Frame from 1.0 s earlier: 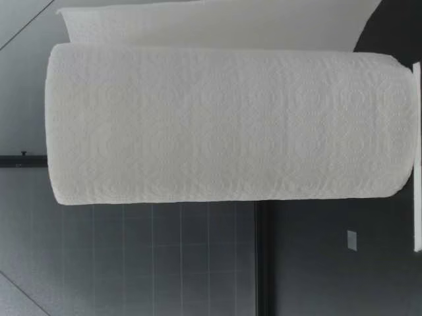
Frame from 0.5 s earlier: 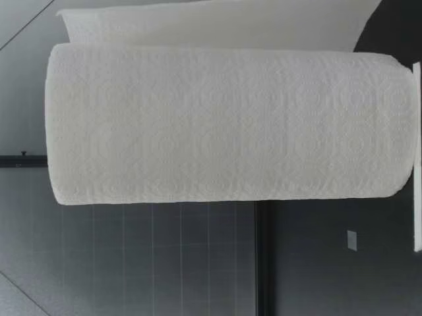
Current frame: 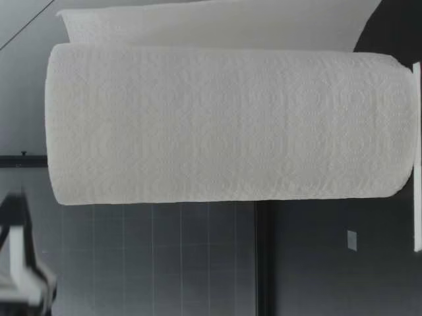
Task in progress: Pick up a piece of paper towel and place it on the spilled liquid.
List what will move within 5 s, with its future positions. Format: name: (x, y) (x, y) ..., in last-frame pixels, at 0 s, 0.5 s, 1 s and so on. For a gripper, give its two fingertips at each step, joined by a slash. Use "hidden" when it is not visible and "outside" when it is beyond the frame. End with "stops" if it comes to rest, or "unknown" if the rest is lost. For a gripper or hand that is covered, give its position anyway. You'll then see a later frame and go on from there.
white paper towel sheet: (224, 26) (224, 26) (224, 26) (224, 26) (224, 26) (223, 25) (223, 20) (242, 13) (274, 7) (293, 3) (292, 2)
left gripper: (22, 192)/(13, 194) (40, 154)/(32, 154) (57, 135)/(49, 134) (57, 136)/(49, 135) (57, 136)/(49, 135) (58, 139)/(50, 137) (58, 142)/(50, 140) (57, 140)/(50, 139) (57, 136)/(49, 135) (50, 134)/(42, 133) (36, 136)/(26, 135)
right gripper: outside outside outside (191, 2)/(183, 0) (181, 27)/(166, 20) (183, 42)/(173, 39) (192, 35)/(185, 35) outside outside outside outside

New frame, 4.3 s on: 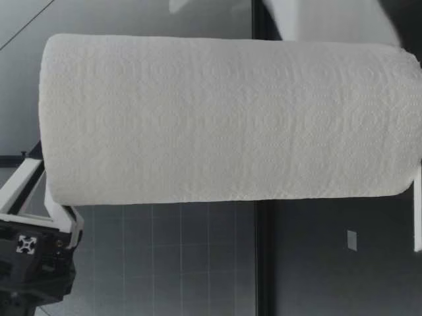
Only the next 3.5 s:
white paper towel sheet: (293, 3) (292, 2) (291, 1) (289, 2) (284, 11) (278, 19) (274, 27) (274, 31)
left gripper: (56, 134)/(48, 132) (42, 136)/(33, 134) (27, 137)/(17, 137) (15, 142)/(4, 141) (9, 157)/(3, 157) (4, 171)/(1, 172) (0, 183)/(0, 185) (0, 185)/(0, 187)
right gripper: outside outside outside outside outside outside (266, 4)/(143, 16) (265, 13)/(145, 26)

